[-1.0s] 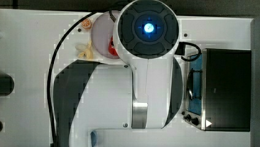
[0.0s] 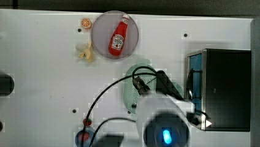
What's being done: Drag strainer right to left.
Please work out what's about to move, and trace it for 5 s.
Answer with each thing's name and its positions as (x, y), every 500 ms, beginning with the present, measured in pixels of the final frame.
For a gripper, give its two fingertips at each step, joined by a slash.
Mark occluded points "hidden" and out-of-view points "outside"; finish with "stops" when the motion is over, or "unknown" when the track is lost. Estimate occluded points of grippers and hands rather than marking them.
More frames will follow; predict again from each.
green oval strainer: (141, 89) (141, 89) (141, 89) (135, 89) (133, 87) (119, 87) (109, 85) (98, 86) (86, 88) (74, 86) (65, 85)
gripper: (156, 107)/(141, 86) (141, 105)/(134, 88) (130, 92)/(127, 75) (132, 98)/(130, 83) (122, 96)/(122, 80) (111, 96)/(109, 81) (98, 92)/(98, 76) (88, 95)/(88, 79) (74, 96)/(74, 80) (58, 93)/(59, 76) (55, 94)/(55, 79)

